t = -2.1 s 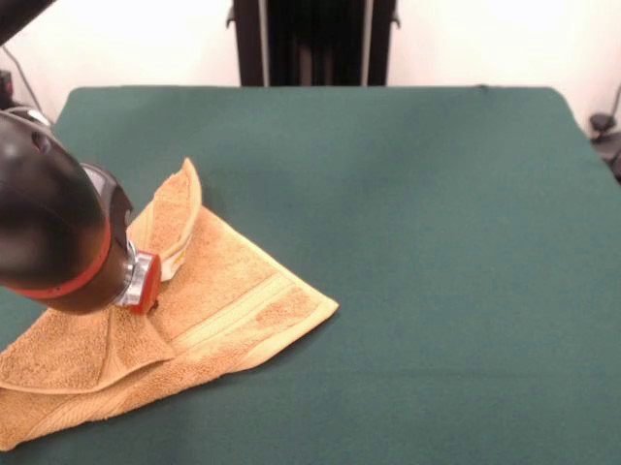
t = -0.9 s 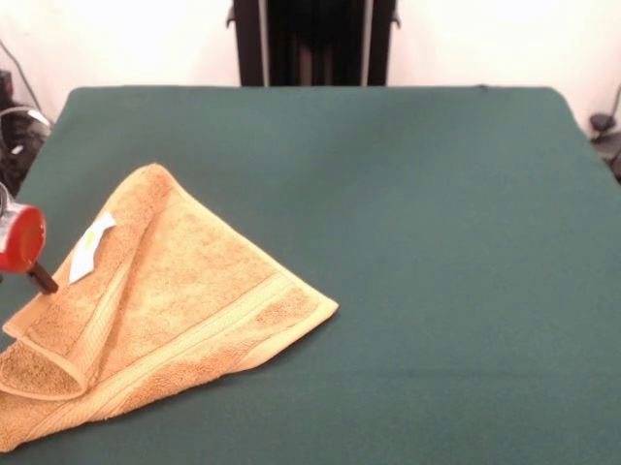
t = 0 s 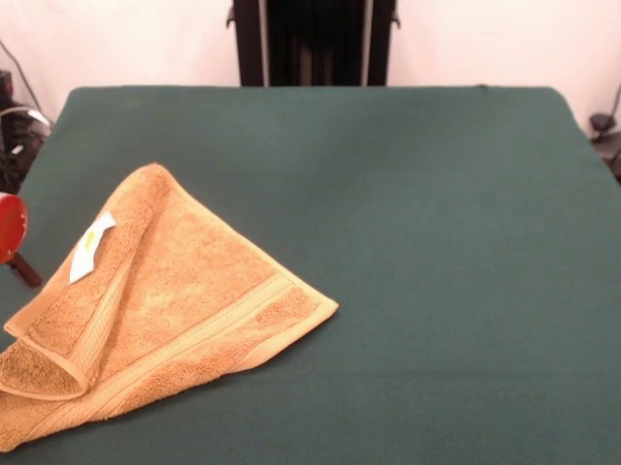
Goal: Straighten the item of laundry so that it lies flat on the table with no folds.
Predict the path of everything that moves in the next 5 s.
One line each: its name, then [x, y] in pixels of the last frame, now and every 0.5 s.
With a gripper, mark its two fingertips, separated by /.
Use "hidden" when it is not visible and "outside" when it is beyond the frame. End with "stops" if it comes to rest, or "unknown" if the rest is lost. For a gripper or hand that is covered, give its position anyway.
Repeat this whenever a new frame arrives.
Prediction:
red gripper with black fingers: [0, 274]/[38, 284] [0, 274]/[49, 284] [14, 279]/[71, 287] [32, 287]/[89, 294] [45, 293]/[100, 299] [39, 293]/[95, 299] [17, 292]/[71, 302] [2, 297]/[54, 309] [0, 307]/[49, 319] [0, 313]/[47, 325] [0, 313]/[48, 325]

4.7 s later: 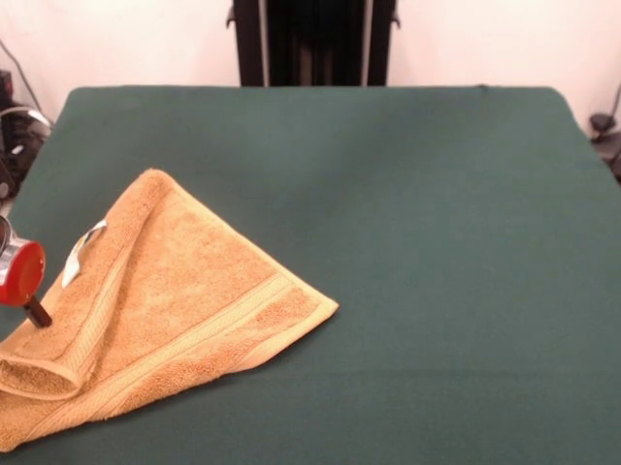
orange towel: [150, 313] [150, 313] [150, 313] [150, 313] [150, 313] [150, 313] [150, 313] [145, 312] [134, 309] [124, 307] [122, 306]
red gripper with black fingers: [0, 313]/[48, 325] [0, 313]/[48, 325] [1, 313]/[51, 326] [11, 318]/[50, 326] [23, 322]/[47, 326] [26, 323]/[46, 326] [22, 322]/[42, 326] [17, 321]/[38, 325] outside outside outside

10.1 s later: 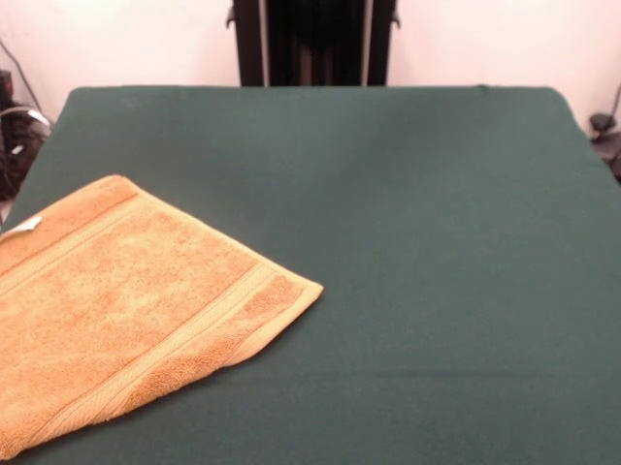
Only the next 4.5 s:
red gripper with black fingers: outside outside [0, 140]/[39, 131] [11, 164]/[73, 149] [36, 243]/[101, 239] [84, 284]/[146, 284] [127, 304]/[183, 306] [143, 321]/[196, 323] [141, 330]/[196, 333] [132, 336]/[190, 340]

